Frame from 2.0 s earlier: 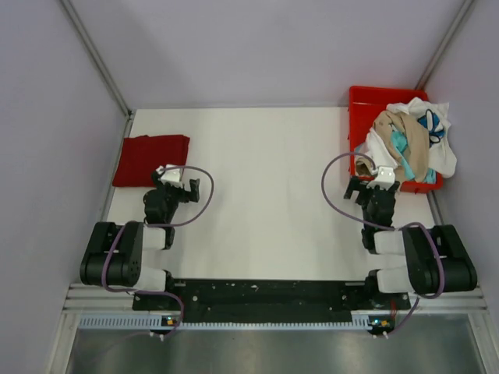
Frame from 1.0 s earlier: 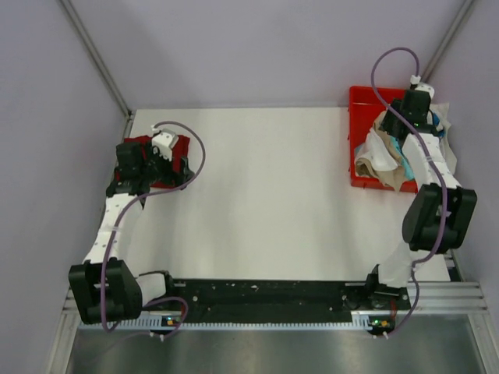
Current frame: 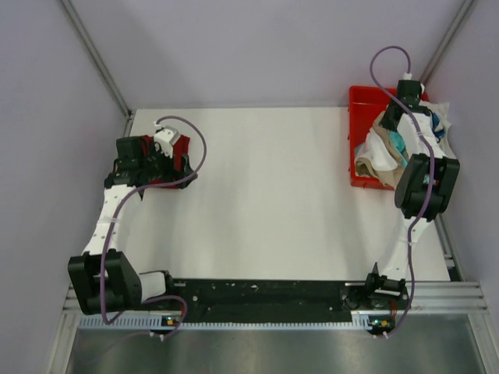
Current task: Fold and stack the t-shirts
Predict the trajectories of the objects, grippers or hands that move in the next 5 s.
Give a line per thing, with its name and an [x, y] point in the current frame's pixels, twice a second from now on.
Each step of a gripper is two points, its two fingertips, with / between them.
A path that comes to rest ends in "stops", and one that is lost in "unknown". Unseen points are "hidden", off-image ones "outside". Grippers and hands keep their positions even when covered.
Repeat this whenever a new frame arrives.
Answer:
tan t-shirt: [396, 150] [397, 147] [396, 149] [396, 149] [396, 149] [410, 137] [459, 85] [253, 156] [260, 158] [271, 158] [270, 158]
robot's left gripper: [176, 165]/[196, 175] [173, 160]/[194, 171] [170, 157]/[192, 168] [170, 161]/[192, 173] [171, 163]/[193, 174] [172, 163]/[193, 174] [168, 158]/[191, 170] [155, 147]/[181, 157] [156, 153]/[181, 164] [213, 171]/[226, 193] [226, 156]/[235, 175]
robot's right gripper: [387, 127]/[387, 127] [427, 54]/[428, 54] outside [392, 112]/[412, 125] [396, 137]/[397, 138] [441, 88]/[441, 89] outside [272, 73]/[273, 72] [285, 130]/[285, 130] [311, 118]/[333, 120] [289, 153]/[307, 154]

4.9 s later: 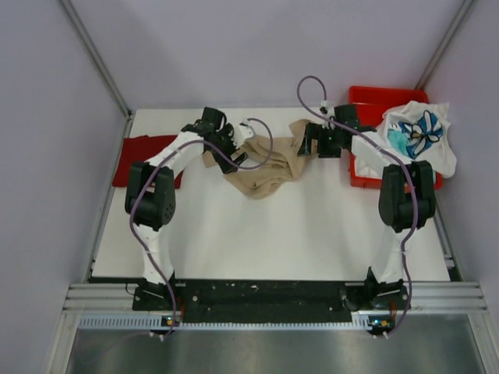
tan t-shirt: [270, 158] [270, 158] [303, 148] [297, 158] [277, 176] [284, 179] [281, 184] [282, 183] [294, 177] [301, 182] [300, 179]
robot's left gripper: [227, 151]/[237, 170] [230, 176]/[230, 176] [232, 166]/[232, 166] [228, 186]/[228, 186] [238, 197]/[238, 197] [244, 173]/[244, 173] [247, 169]/[247, 169] [248, 166]/[248, 166] [238, 152]/[250, 174] [260, 162]/[266, 181] [269, 183]/[269, 183]
robot's right gripper: [297, 155]/[317, 156] [291, 159]/[293, 159] [319, 115]/[320, 115] [304, 100]/[311, 98] [285, 180]/[301, 173] [247, 183]/[261, 164] [243, 182]/[257, 163] [245, 170]/[247, 168] [316, 140]/[316, 140] [333, 151]/[333, 151] [340, 145]/[341, 145]

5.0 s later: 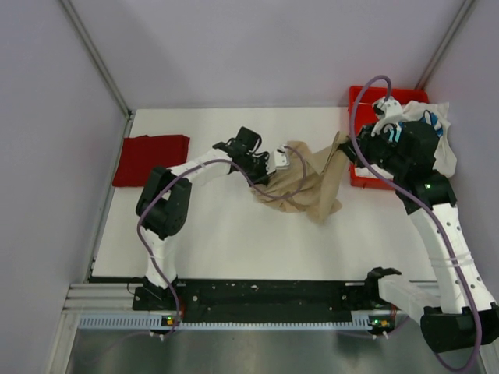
tan t-shirt: [300, 179] [279, 141] [261, 144] [257, 175] [257, 183] [257, 183] [257, 183] [257, 173] [278, 173] [266, 177] [295, 136]
robot's left gripper: [269, 183]/[269, 183] [252, 135]/[252, 135] [199, 120]/[199, 120] [213, 212]/[213, 230] [231, 192]/[235, 204] [238, 196]/[238, 207] [236, 203]/[236, 203] [209, 167]/[209, 167] [112, 125]/[112, 125] [117, 118]/[117, 118] [135, 57]/[135, 57]
robot's right gripper: [341, 144]/[341, 144] [348, 109]/[348, 109] [336, 111]/[337, 111] [331, 153]/[332, 153] [332, 153]/[333, 153] [333, 154]/[333, 154] [333, 154]/[333, 154] [341, 148]/[341, 148] [392, 123]/[393, 123] [369, 101]/[369, 101] [373, 24]/[374, 24]

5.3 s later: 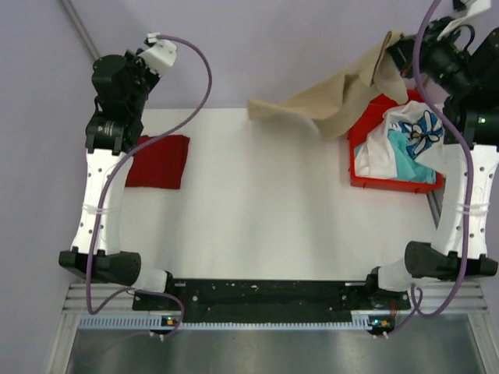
tan t-shirt: [343, 93] [332, 145] [316, 188] [312, 198] [310, 200] [310, 200] [309, 202] [305, 208] [301, 210] [301, 204] [302, 190]
robot's left gripper: [138, 65]/[138, 65] [202, 142]/[210, 156] [250, 191]/[250, 209] [271, 248]/[263, 265] [275, 257]/[267, 272] [277, 260]/[274, 266] [270, 243]/[270, 243] [225, 231]/[225, 235] [242, 244]/[237, 270] [255, 241]/[251, 262] [224, 187]/[224, 187]
robot's right gripper: [384, 41]/[385, 41] [327, 131]/[327, 131] [332, 124]/[333, 124] [337, 134]/[337, 134] [337, 134]/[338, 134] [338, 135]/[338, 135] [343, 136]/[343, 136] [321, 177]/[322, 177] [320, 174]/[321, 174] [321, 173]/[322, 173] [338, 143]/[339, 142]

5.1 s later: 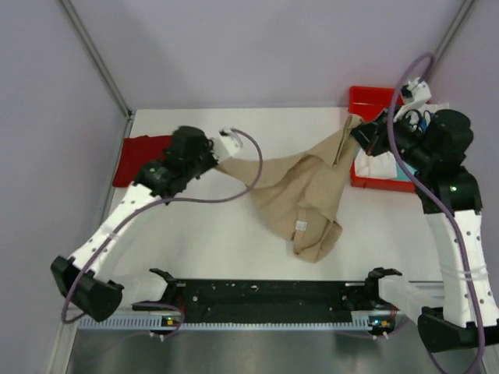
tan t-shirt: [302, 187] [277, 178] [265, 129] [270, 82] [270, 124] [260, 180] [261, 181] [261, 184] stops
robot's left gripper: [204, 156]/[204, 156] [120, 129]/[120, 129] [147, 98]/[147, 98] [135, 51]/[135, 51] [167, 175]/[167, 175] [162, 199]/[162, 199] [163, 204]/[163, 204] [170, 219]/[170, 219] [170, 224]/[170, 224] [170, 224]/[170, 224] [172, 232]/[172, 232]
robot's right gripper: [348, 127]/[348, 127] [383, 140]/[383, 140] [336, 65]/[337, 65] [369, 18]/[369, 18] [299, 194]/[300, 192] [297, 224]/[309, 214] [333, 222]/[340, 223] [345, 193]/[346, 193] [329, 195]/[350, 196] [326, 261]/[340, 261] [345, 249]/[345, 250]

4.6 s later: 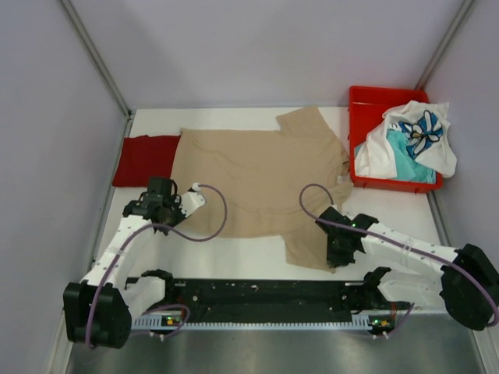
tan t-shirt: [261, 185] [263, 188] [261, 196] [263, 189] [264, 184] [264, 182] [264, 182] [264, 182] [264, 182] [264, 185] [264, 197]
robot's left gripper: [170, 224]/[170, 224] [172, 235]/[172, 235] [168, 251]/[168, 251] [168, 222]/[168, 222] [172, 202]/[172, 202] [173, 197]/[173, 197] [163, 185]/[175, 193] [175, 204]/[183, 217] [180, 219]/[182, 224] [178, 221]/[178, 221] [170, 238]/[170, 238]
robot's right gripper: [332, 265]/[333, 265] [348, 252]/[349, 253] [343, 256]/[343, 256] [349, 217]/[350, 217] [339, 182]/[340, 182] [339, 175]/[339, 175] [325, 165]/[337, 162] [338, 196]/[352, 197] [345, 218]/[354, 223] [359, 223]/[359, 223] [359, 247]/[359, 247]

